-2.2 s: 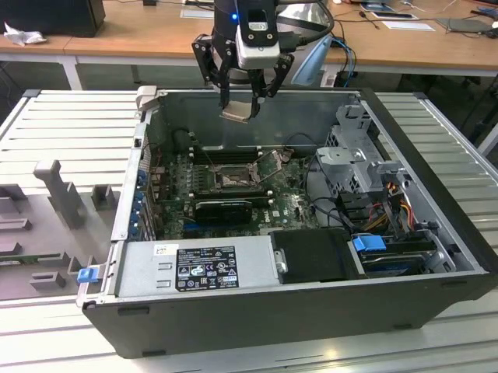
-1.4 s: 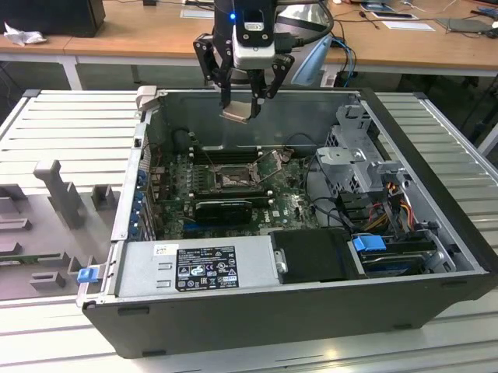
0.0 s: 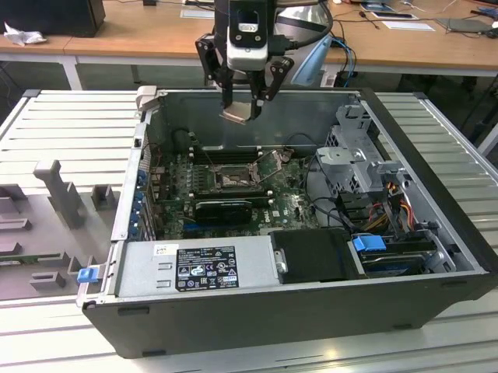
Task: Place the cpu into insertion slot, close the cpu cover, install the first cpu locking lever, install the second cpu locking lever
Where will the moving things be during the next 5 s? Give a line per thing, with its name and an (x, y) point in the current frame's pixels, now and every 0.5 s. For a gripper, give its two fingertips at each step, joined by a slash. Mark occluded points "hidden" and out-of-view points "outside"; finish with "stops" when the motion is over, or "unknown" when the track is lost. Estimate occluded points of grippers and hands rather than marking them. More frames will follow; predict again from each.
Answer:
gripper: (254, 118)/(230, 108) (254, 118)/(230, 108) (254, 119)/(231, 109) (254, 120)/(232, 109) (254, 121)/(233, 109) (254, 122)/(235, 109) (253, 123)/(236, 110) (253, 124)/(236, 111) stops

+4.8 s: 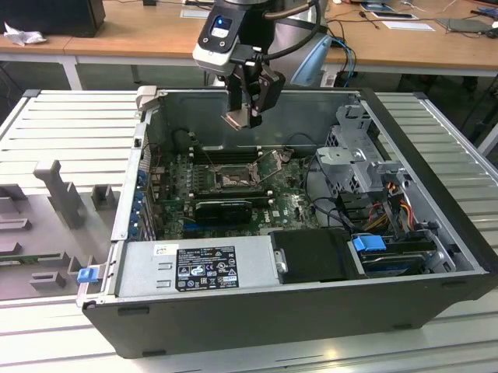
square silver CPU: (241, 117) (241, 118) (241, 120) (242, 121) (242, 123) (242, 126) (241, 129) (241, 132) (241, 134) (241, 137) (240, 139)
gripper: (253, 127)/(237, 113) (252, 128)/(238, 114) (252, 130)/(239, 115) (252, 131)/(239, 116) (251, 133)/(240, 118) (251, 136)/(240, 121) (250, 138)/(241, 122) (250, 144)/(241, 128) (249, 148)/(242, 132) stops

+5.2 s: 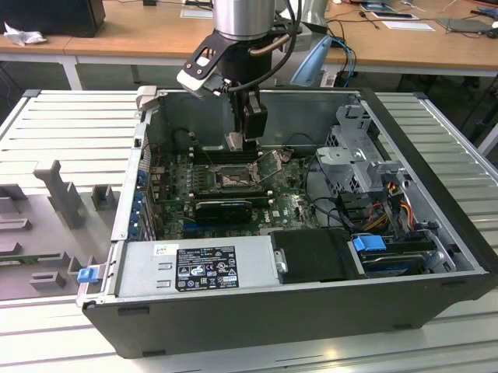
square silver CPU: (240, 140) (240, 143) (240, 146) (240, 150) (240, 154) (240, 160) (239, 163) stops
gripper: (248, 151)/(242, 135) (248, 153)/(241, 137) (247, 155)/(241, 139) (246, 160)/(242, 144) (246, 164)/(242, 148) (245, 171)/(241, 155) (244, 175)/(242, 158) stops

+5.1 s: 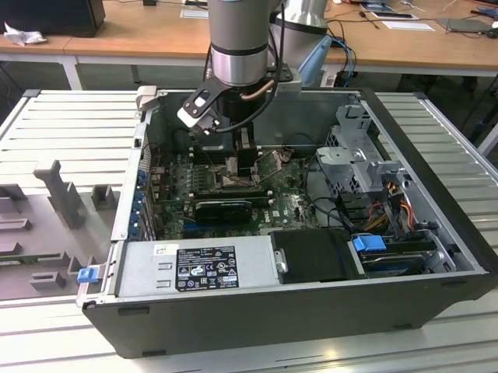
square silver CPU: (239, 166) (238, 166) (238, 167) (237, 169) (236, 171) (236, 174) stops
gripper: (244, 176)/(241, 160) (243, 176)/(241, 160) (242, 175)/(240, 160) (241, 178)/(239, 163) (240, 181)/(237, 166) (238, 184)/(237, 168) (238, 184)/(236, 169) (238, 185)/(236, 170) (238, 186)/(236, 168) (238, 184)/(236, 167) (238, 177)/(237, 169)

